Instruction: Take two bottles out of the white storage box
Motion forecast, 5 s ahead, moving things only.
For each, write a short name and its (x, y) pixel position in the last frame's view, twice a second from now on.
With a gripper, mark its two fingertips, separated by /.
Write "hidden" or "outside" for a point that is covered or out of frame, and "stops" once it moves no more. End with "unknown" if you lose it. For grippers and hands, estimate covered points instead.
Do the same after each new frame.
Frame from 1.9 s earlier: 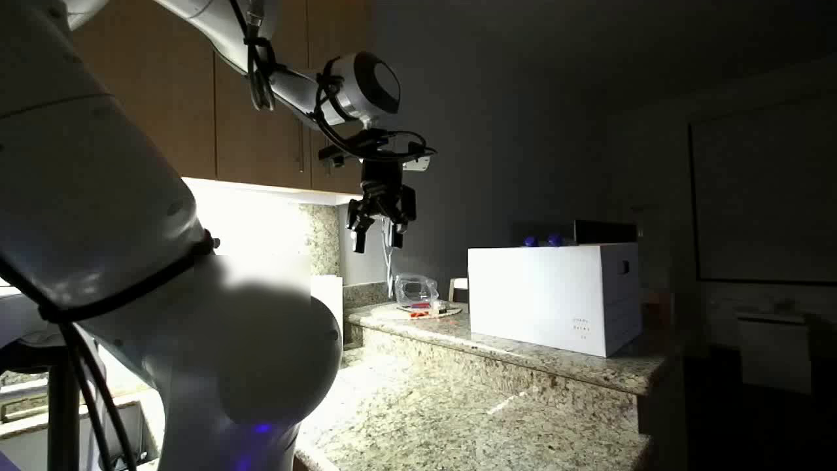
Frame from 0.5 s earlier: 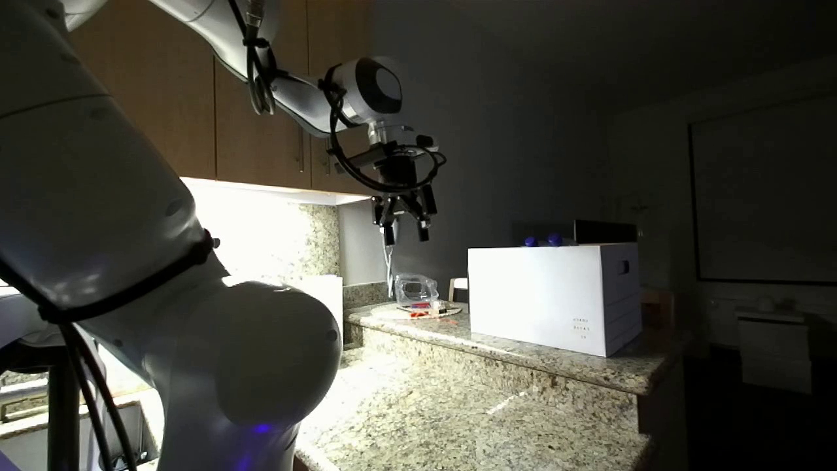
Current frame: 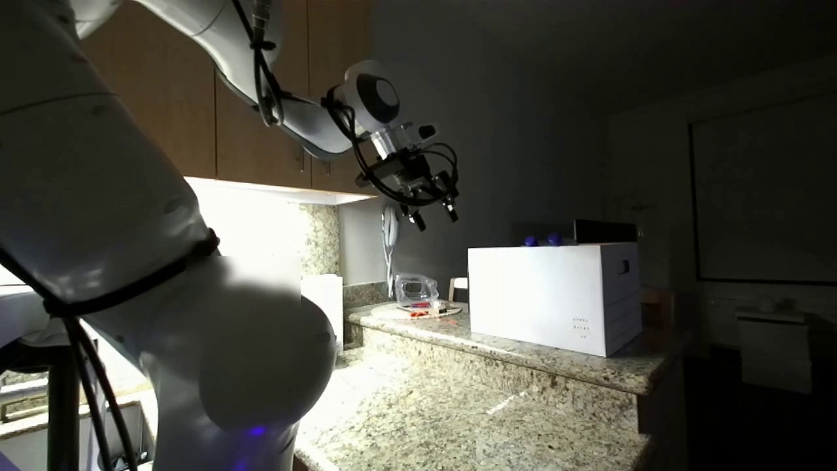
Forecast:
black two-finger gripper: (422, 230)/(455, 220) (425, 229)/(456, 220) (441, 211)/(472, 199) (449, 205)/(480, 194) (487, 221)/(518, 213) (486, 225)/(518, 217) (502, 238)/(533, 229) (499, 227)/(530, 218) (510, 234)/(540, 229) stops

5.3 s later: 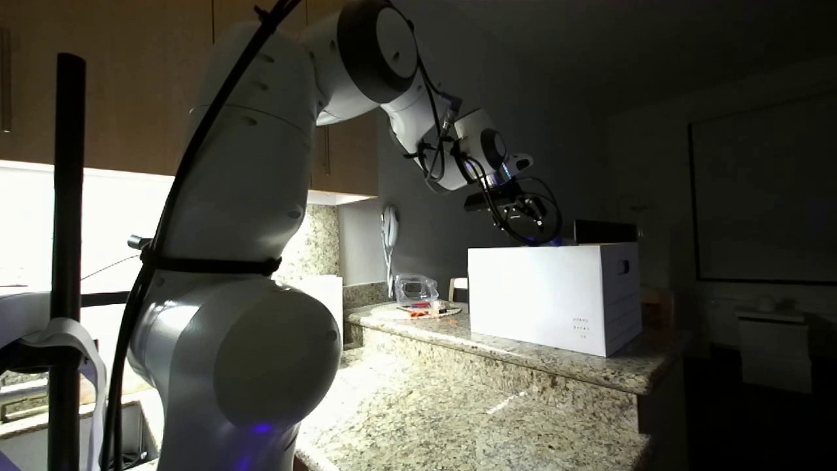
clear water bottle with red flower: (531, 271) (531, 271) (531, 271) (531, 271) (531, 271) (531, 271) (531, 271) (536, 248) (540, 207) (531, 203) (515, 185)
black two-finger gripper: (514, 235)/(543, 230) (513, 229)/(543, 224) (513, 238)/(544, 233) (514, 248)/(546, 243) (516, 246)/(544, 242) (523, 245)/(537, 242) (523, 245)/(535, 242) (523, 225)/(534, 220) (521, 190)/(531, 184) (511, 183)/(522, 178) (494, 164)/(505, 157)

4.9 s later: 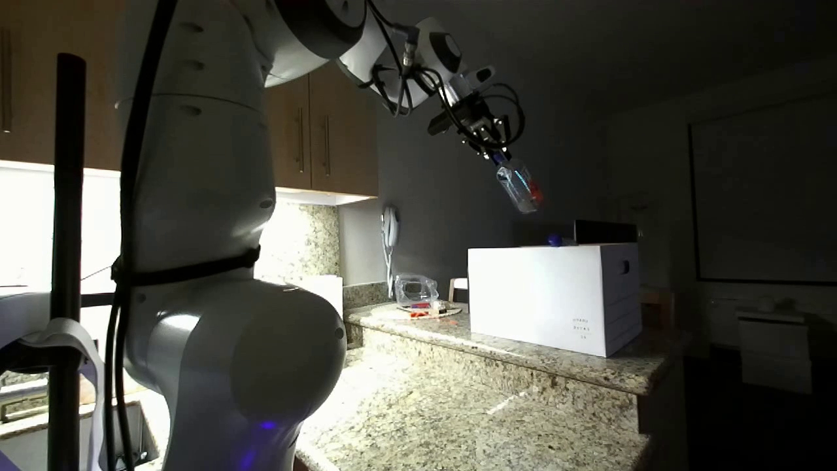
clear water bottle with red flower: (517, 183) (503, 199) (479, 226) (464, 279) (450, 327) (444, 345) (451, 354) (460, 356) (461, 360) stops
black two-finger gripper: (496, 162)/(506, 156) (485, 174)/(498, 169) (468, 199)/(483, 197) (458, 249)/(473, 250) (446, 296)/(460, 297) (436, 318)/(449, 318) (440, 328)/(454, 327) (446, 332)/(461, 330) (448, 335)/(462, 334) (446, 334)/(466, 335) (442, 331)/(471, 334)

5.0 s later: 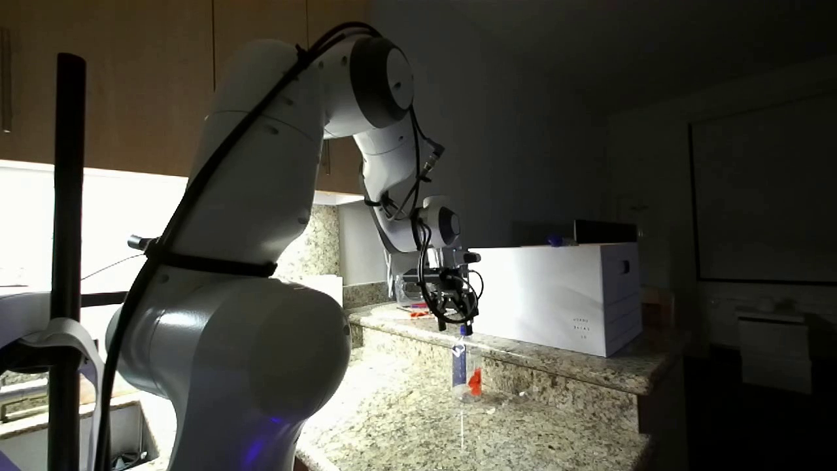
black two-finger gripper: (442, 331)/(471, 334) (454, 292)/(484, 291) (475, 205)/(505, 199) (515, 201)/(547, 194) (535, 212)/(567, 205) (545, 230)/(575, 224) (540, 239)/(572, 233) (539, 241)/(570, 236) (541, 244)/(569, 239) (548, 243)/(561, 239) (548, 242)/(561, 238)

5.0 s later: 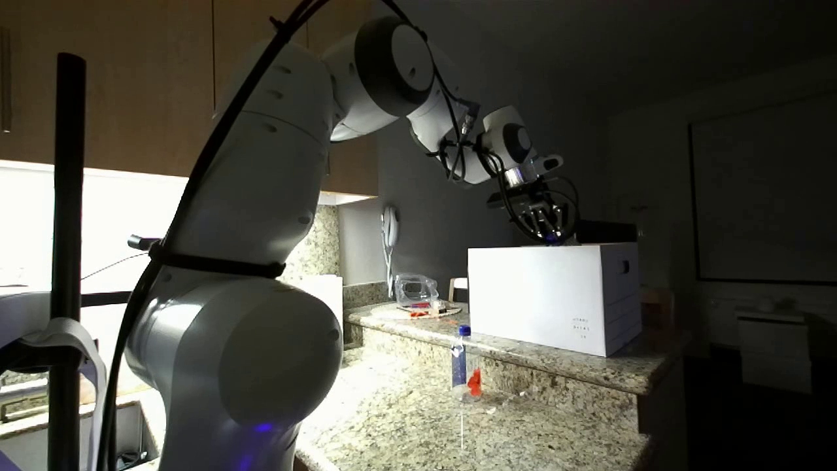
clear water bottle with blue label: (558, 268) (561, 245) (540, 221) (518, 221) (500, 244) (494, 296) (491, 327) (491, 348) (490, 364) stops
black two-finger gripper: (548, 242)/(561, 238) (544, 221)/(556, 217) (525, 194)/(539, 190) (509, 192)/(523, 189) (495, 215)/(510, 214) (488, 265)/(503, 264) (484, 295)/(500, 295) (482, 316)/(498, 317) (481, 332)/(497, 333) stops

